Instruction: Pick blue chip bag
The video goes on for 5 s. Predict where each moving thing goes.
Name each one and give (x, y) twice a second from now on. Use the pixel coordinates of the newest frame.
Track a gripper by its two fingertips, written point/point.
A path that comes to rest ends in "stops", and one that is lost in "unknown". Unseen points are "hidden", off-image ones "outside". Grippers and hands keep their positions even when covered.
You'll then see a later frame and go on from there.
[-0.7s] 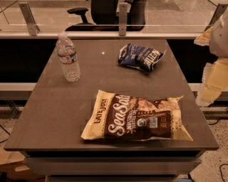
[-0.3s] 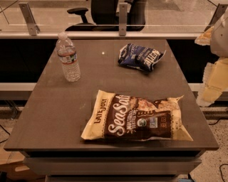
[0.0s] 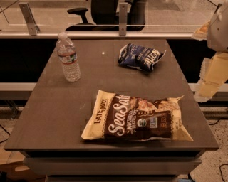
robot gripper with yellow fingers: (200, 100)/(193, 37) (184, 85)/(186, 20) (168, 70)/(176, 11) (157, 59)/(167, 7) (153, 53)/(163, 9) (149, 49)/(159, 11) (143, 49)/(153, 17) (137, 54)/(146, 26) (134, 60)/(143, 34) (135, 60)/(143, 35) (135, 57)/(143, 32)

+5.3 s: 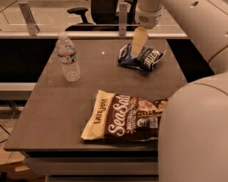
blue chip bag: (140, 58) (140, 58) (140, 58) (140, 58) (140, 59) (139, 58) (139, 55) (140, 51) (140, 47) (143, 39) (146, 31)
robot gripper with yellow fingers: (134, 56)/(142, 31) (132, 61)/(141, 36) (131, 65)/(140, 41) (132, 67)/(140, 44) (135, 66)/(140, 52) (135, 64)/(139, 56) (137, 61)/(140, 55) (138, 56)/(141, 50) (140, 51)/(143, 46) (143, 43)/(146, 38) (147, 36)/(149, 31)

